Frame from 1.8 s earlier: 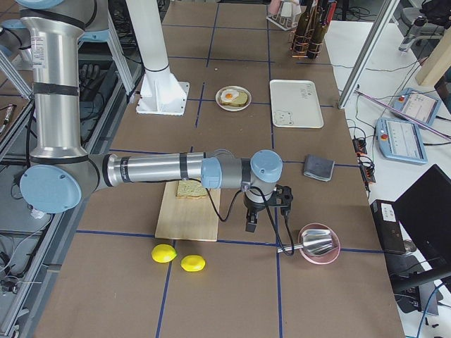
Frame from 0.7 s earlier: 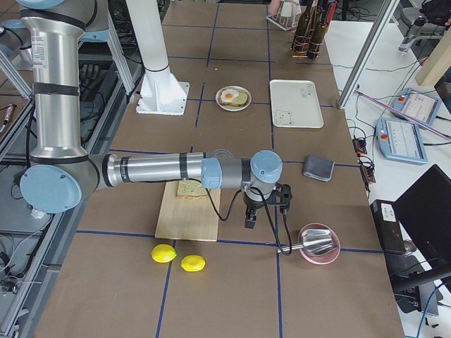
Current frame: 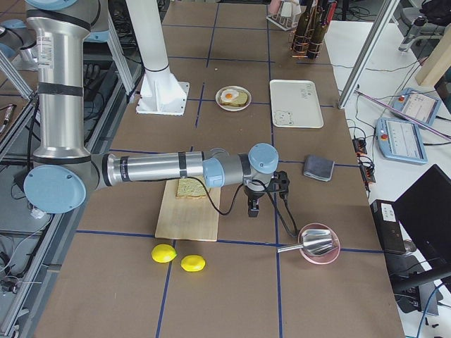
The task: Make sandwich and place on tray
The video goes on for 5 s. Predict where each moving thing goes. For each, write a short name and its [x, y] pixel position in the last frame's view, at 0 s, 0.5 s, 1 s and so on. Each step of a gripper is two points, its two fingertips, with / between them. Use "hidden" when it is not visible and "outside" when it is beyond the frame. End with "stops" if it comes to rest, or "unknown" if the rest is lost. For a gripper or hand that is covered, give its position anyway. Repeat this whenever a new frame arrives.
plain bread slice: [192, 188] [192, 188] [192, 188] [192, 188] [192, 188] [192, 188] [192, 188] [193, 183] [194, 177] [208, 150] [221, 123]
robot's right gripper: [250, 190]/[251, 212] [232, 186]/[232, 207] [210, 181]/[209, 200] [197, 185]/[196, 202] [193, 186]/[191, 201] [192, 190]/[190, 202] [191, 193]/[190, 200] [191, 193]/[191, 194] [193, 180]/[193, 181] [210, 160]/[209, 161] [228, 124]/[228, 125]

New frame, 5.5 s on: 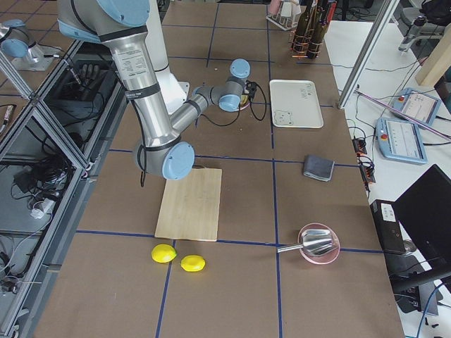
robot's left gripper: outside/[251, 1] outside/[251, 2] outside/[251, 2] outside/[251, 2] outside/[251, 2] [254, 5]/[251, 8] [255, 32]/[255, 35] [244, 61]/[245, 65] [230, 80]/[230, 83] [228, 84]/[228, 87] [230, 86]/[230, 88]
robot's right gripper: [229, 100]/[229, 101] [231, 96]/[230, 97] [230, 96]/[230, 97] [230, 96]/[229, 97] [231, 95]/[229, 99] [234, 87]/[228, 101] [235, 90]/[229, 105] [238, 103]/[231, 118] [239, 109]/[231, 124] stops

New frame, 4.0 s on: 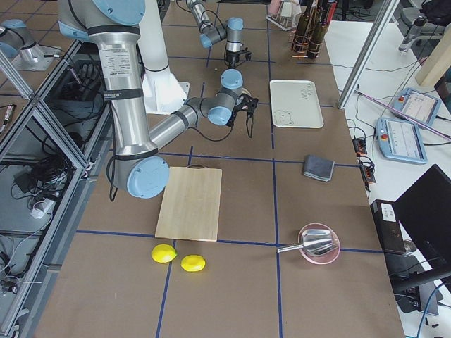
plain bread slice: [233, 97] [233, 97] [233, 97] [233, 97] [233, 97] [246, 95] [268, 92] [285, 94] [294, 96] [295, 98] [296, 99]
round white plate: [233, 99] [233, 99] [233, 99] [233, 99] [234, 98] [247, 97] [268, 97] [285, 99] [294, 101] [295, 103] [296, 104]
bread slice with fried egg: [233, 98] [233, 98] [233, 98] [233, 98] [234, 98] [247, 97] [268, 96] [285, 98] [294, 100] [295, 103] [296, 104]
robot's left gripper: [230, 80]/[230, 83] [228, 84]/[228, 87] [230, 86]/[230, 88] [232, 88]/[232, 89] [233, 89]/[233, 89] [238, 87]/[238, 87] [255, 88]/[255, 88] [275, 92]/[275, 92] [280, 95]/[280, 95] [280, 93]/[284, 93] [279, 80]/[282, 80]

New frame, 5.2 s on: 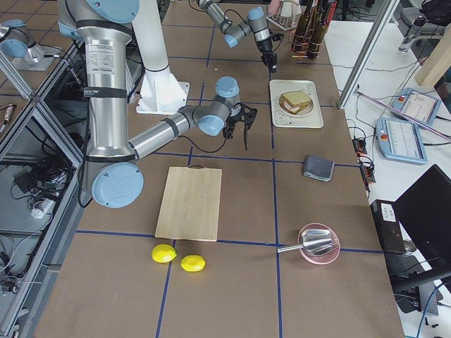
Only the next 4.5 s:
robot's left gripper: [271, 70]/[274, 70] [260, 42]/[260, 43] [263, 11]/[261, 13] outside outside outside outside outside stops
robot's right gripper: [239, 121]/[231, 137] [246, 146]/[240, 165] [249, 179]/[248, 200] [247, 185]/[248, 207] [247, 186]/[247, 208] [246, 186]/[246, 209] [246, 188]/[246, 210] [246, 189]/[246, 211] [247, 189]/[247, 211] [247, 195]/[246, 217]

